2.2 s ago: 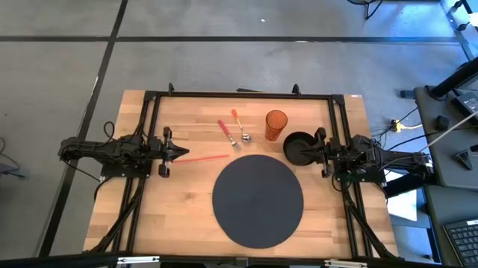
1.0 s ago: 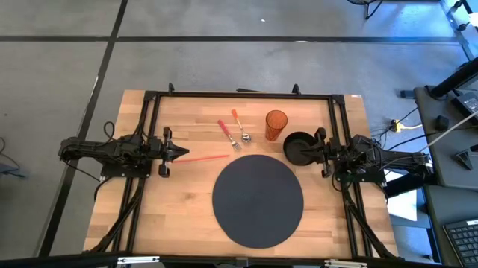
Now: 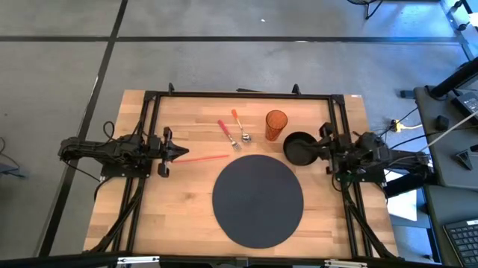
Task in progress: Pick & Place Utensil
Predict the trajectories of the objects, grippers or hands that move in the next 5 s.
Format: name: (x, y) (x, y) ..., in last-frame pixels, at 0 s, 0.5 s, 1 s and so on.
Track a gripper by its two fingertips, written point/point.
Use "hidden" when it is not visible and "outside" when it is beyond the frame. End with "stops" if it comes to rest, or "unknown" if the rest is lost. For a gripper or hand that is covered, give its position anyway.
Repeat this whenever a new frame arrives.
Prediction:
black bowl: (300, 149) (300, 149) (300, 149) (300, 149) (300, 149) (300, 149) (301, 148) (300, 144) (298, 138) (279, 156) (264, 181)
orange plastic cup: (276, 124) (276, 124) (276, 124) (276, 124) (276, 124) (276, 124) (276, 124) (266, 121) (255, 116) stops
robot's right gripper: (306, 148)/(306, 146) (299, 147)/(299, 147) (296, 160)/(296, 156) (294, 167)/(294, 156) (291, 164)/(293, 154) (289, 163)/(291, 153) (288, 163)/(290, 156) (292, 160)/(293, 159) (293, 156)/(293, 156) (276, 176)/(276, 176) (267, 204)/(266, 204)

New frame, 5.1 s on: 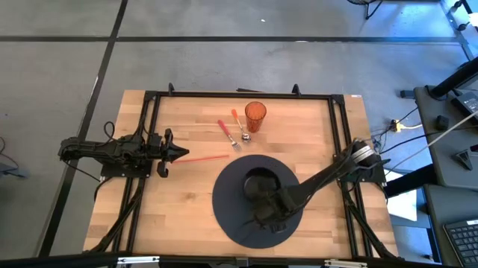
robot's left gripper: (189, 152)/(189, 152) (189, 152)/(189, 153) (189, 152)/(189, 153) (189, 153)/(189, 153) (189, 158)/(189, 158) (189, 153)/(189, 153) (173, 121)/(173, 121) (190, 125)/(190, 125) (196, 132)/(196, 132) stops
robot's right gripper: (263, 207)/(263, 207) (261, 214)/(260, 213) (264, 216)/(264, 215) (268, 217)/(266, 211) (260, 191)/(259, 187) (283, 167)/(283, 167) (289, 159)/(289, 159) (285, 151)/(285, 151) (284, 141)/(284, 141) (285, 139)/(285, 139) (285, 136)/(285, 135)

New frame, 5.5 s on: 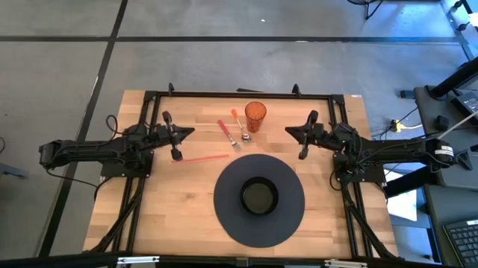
orange plastic cup: (255, 116) (255, 116) (255, 116) (255, 116) (255, 116) (255, 116) (255, 116) (255, 116) (257, 113) (261, 118) (277, 142)
robot's right gripper: (286, 128)/(286, 127) (285, 127)/(285, 126) (265, 117)/(265, 116) (255, 118)/(255, 111) (255, 127)/(254, 117) (258, 124)/(258, 113) (258, 124)/(258, 114) (257, 123)/(257, 114) (256, 120)/(256, 119) (262, 124)/(262, 123) (276, 151)/(276, 151)

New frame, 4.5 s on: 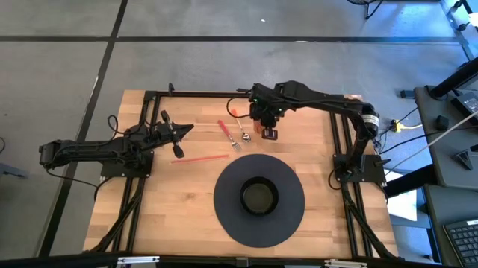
orange plastic cup: (261, 118) (277, 142) (291, 158) (293, 169) stops
robot's right gripper: (262, 124)/(262, 123) (276, 151)/(276, 151) (296, 164)/(296, 163) (291, 176)/(291, 176) (291, 179)/(291, 178) (291, 182)/(291, 180) (288, 181)/(287, 175) (288, 158)/(288, 157) (293, 152)/(293, 152) (301, 149)/(301, 149) (298, 146)/(298, 146)

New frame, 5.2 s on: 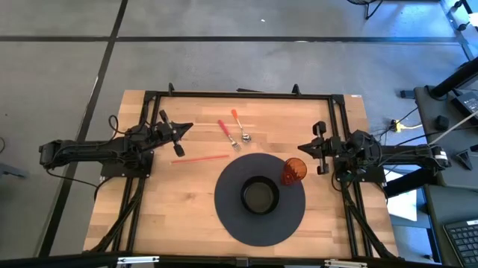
red straw: (200, 159) (200, 159) (200, 159) (200, 159) (200, 159) (200, 159) (200, 159) (200, 159) (203, 157) (211, 152) (219, 148)
robot's left gripper: (193, 124)/(193, 124) (193, 124)/(193, 124) (198, 128)/(198, 128) (207, 131)/(207, 131) (217, 145)/(218, 147) (223, 151)/(222, 161) (225, 152)/(224, 161) (223, 151)/(223, 159) (222, 154)/(222, 160) (222, 155)/(222, 155) (230, 149)/(230, 149)

